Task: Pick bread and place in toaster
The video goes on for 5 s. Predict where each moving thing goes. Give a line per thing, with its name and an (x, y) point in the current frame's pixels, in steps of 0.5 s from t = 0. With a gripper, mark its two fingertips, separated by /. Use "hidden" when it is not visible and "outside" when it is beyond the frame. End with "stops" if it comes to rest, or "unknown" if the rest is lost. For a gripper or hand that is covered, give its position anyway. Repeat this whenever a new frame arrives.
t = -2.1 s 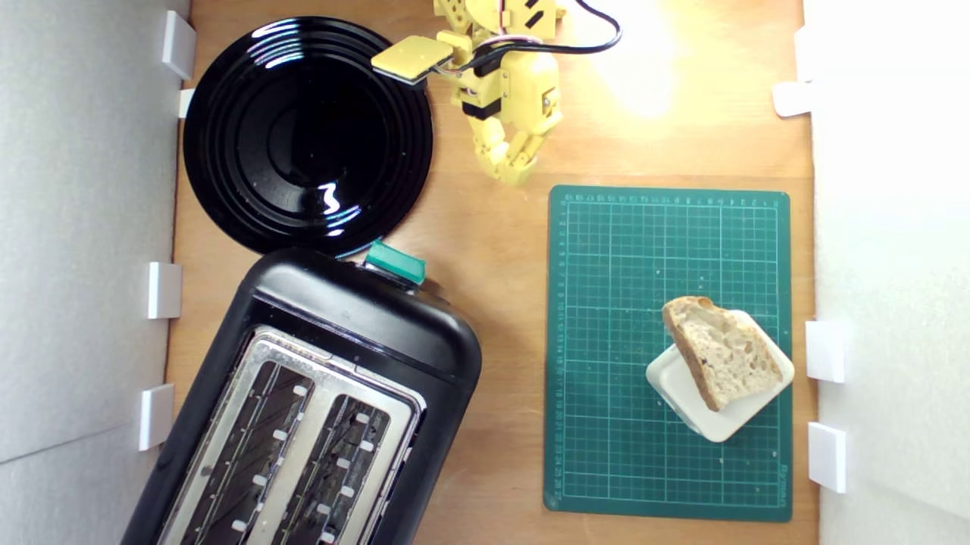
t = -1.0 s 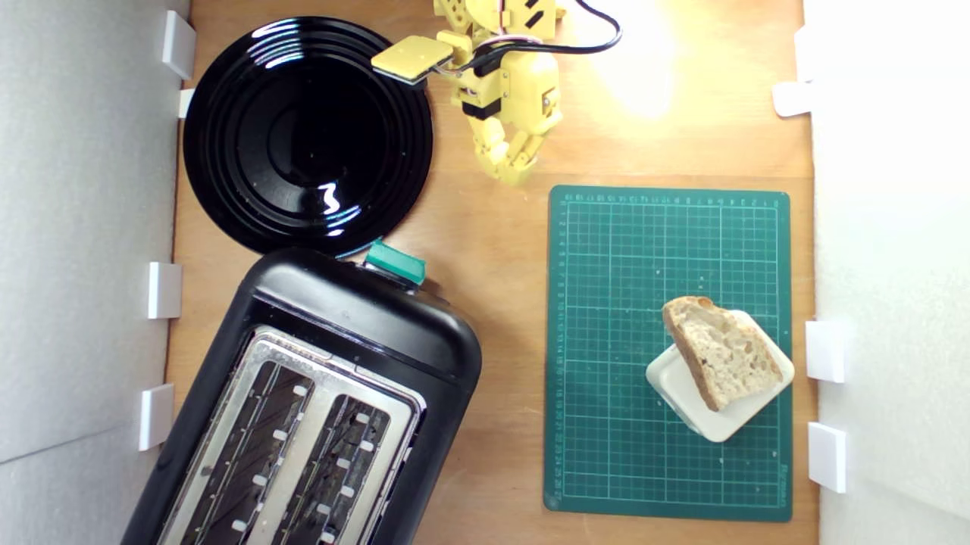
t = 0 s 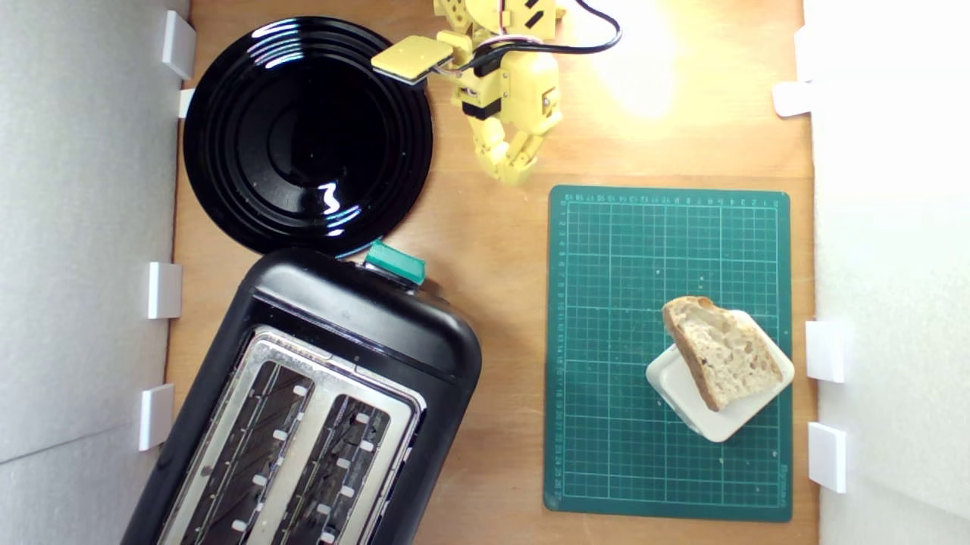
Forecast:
robot's right gripper: (509, 188)/(502, 181) (509, 188)/(502, 181) (514, 188)/(506, 181) (521, 188)/(514, 181) (534, 222)/(526, 215) (558, 243)/(551, 238) (575, 259)/(570, 255) (609, 246)/(603, 243) (623, 236)/(616, 236) (637, 258)/(618, 257) (653, 266)/(624, 264)

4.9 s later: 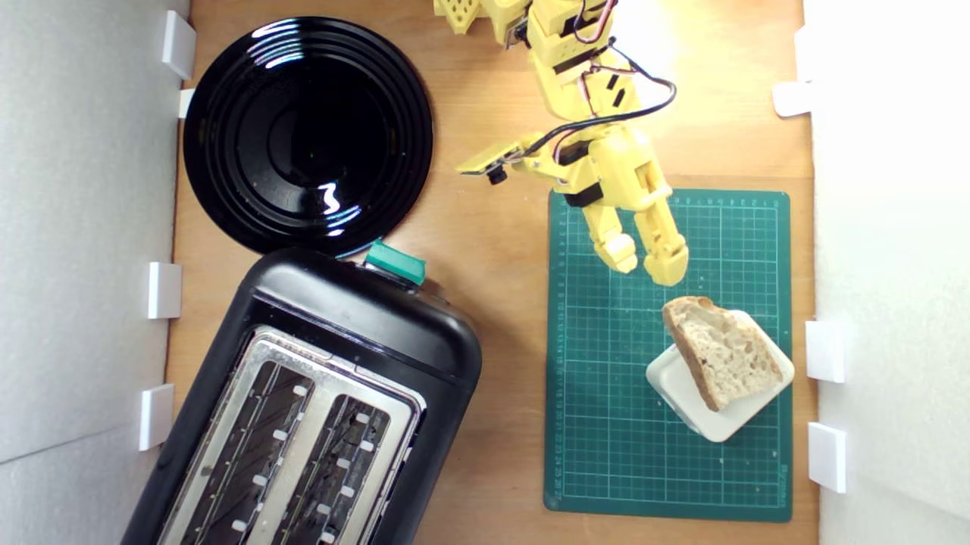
robot's right gripper: (654, 266)/(624, 264) (643, 263)/(614, 258) (664, 260)/(638, 259) (672, 275)/(647, 275) (679, 287)/(654, 287) (673, 298)/(649, 297) (682, 308)/(658, 308) (685, 316)/(662, 316) (685, 315)/(662, 315) (679, 308)/(663, 308) (678, 307)/(664, 308)

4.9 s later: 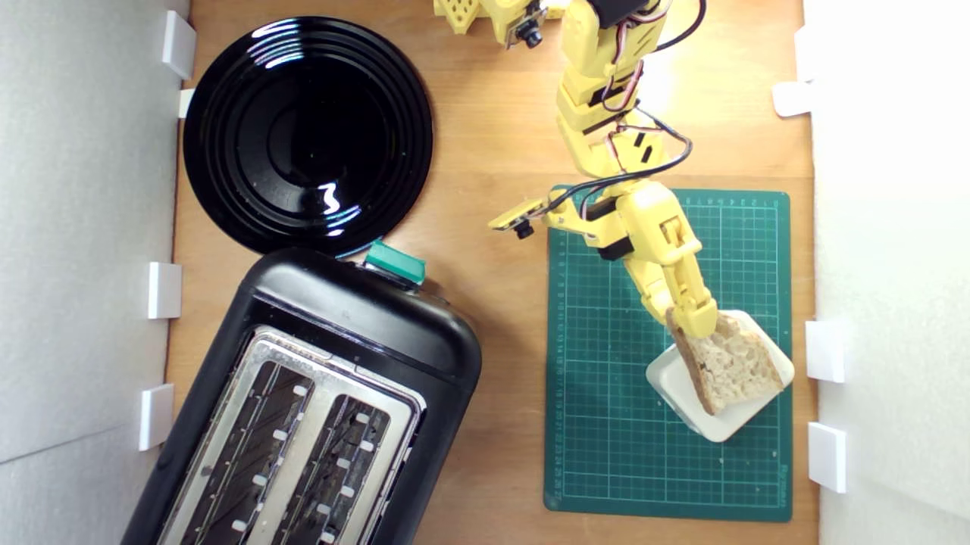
slice of bread: (723, 357) (724, 358) (738, 369) (696, 402) (651, 428) (615, 412) (511, 365) (383, 330) (340, 299) (300, 275) (250, 276)
robot's right gripper: (679, 308)/(664, 308) (673, 304)/(662, 305) (688, 310)/(677, 313) (676, 356)/(659, 349) (608, 399)/(592, 394) (627, 376)/(597, 379) (521, 344)/(481, 343) (408, 314)/(366, 306) (374, 292)/(334, 281) (310, 257)/(278, 235) (262, 263)/(231, 237)

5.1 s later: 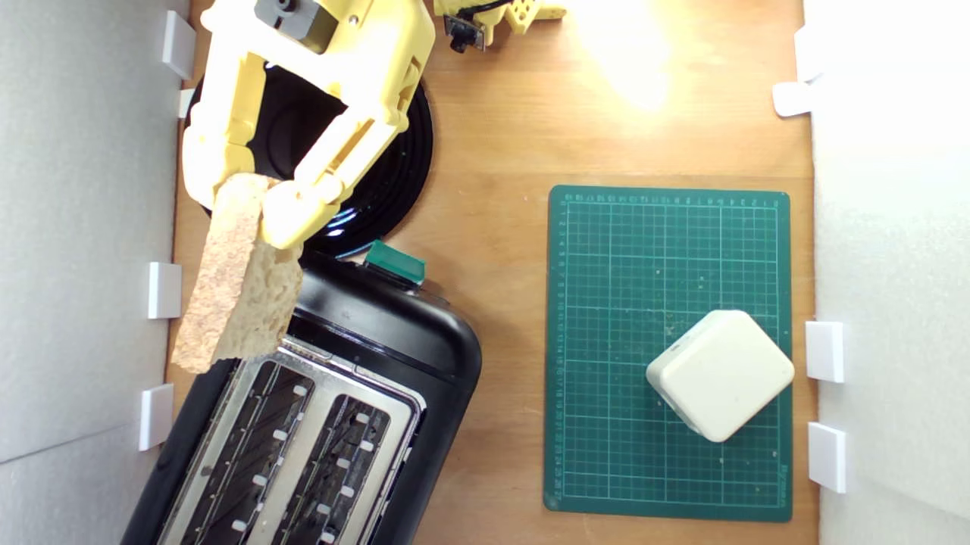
slice of bread: (239, 277) (223, 291) (235, 302) (247, 313) (259, 324) (255, 340) (250, 357) (246, 376) (244, 394) (251, 412) (255, 433)
robot's right gripper: (255, 265)/(224, 239) (245, 279)/(209, 251) (251, 296)/(215, 270) (269, 305)/(232, 279) (273, 315)/(237, 289) (264, 340)/(229, 314) (263, 359)/(229, 333) (256, 380)/(223, 354) (264, 398)/(232, 372) (271, 410)/(240, 385) (290, 417)/(262, 394)

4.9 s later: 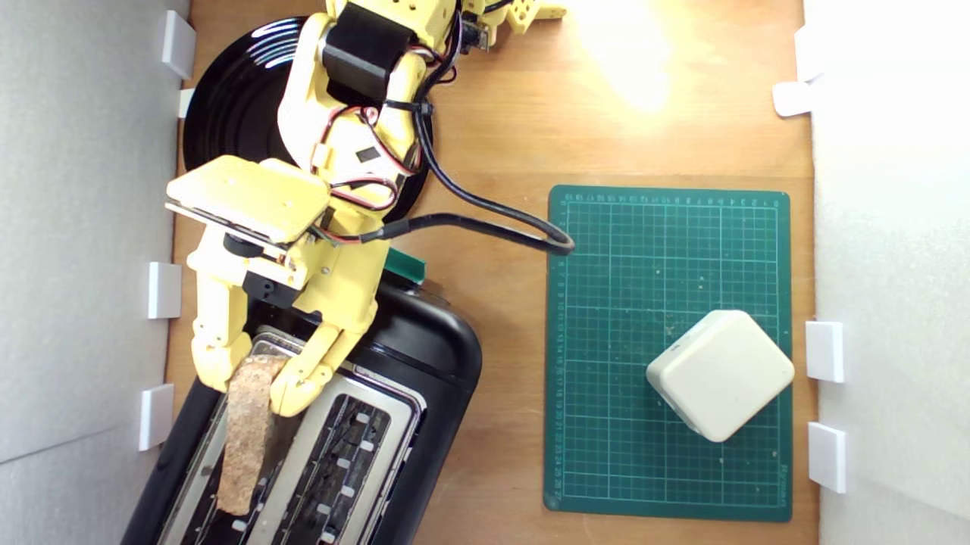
robot's right gripper: (289, 416)/(260, 393) (306, 424)/(278, 402) (314, 436)/(268, 400) (331, 448)/(272, 405) (302, 434)/(229, 384) (365, 401)/(292, 352) (491, 331)/(438, 300) (484, 249)/(471, 238) (483, 223)/(479, 219) (484, 218)/(482, 216) (483, 211)/(481, 208)

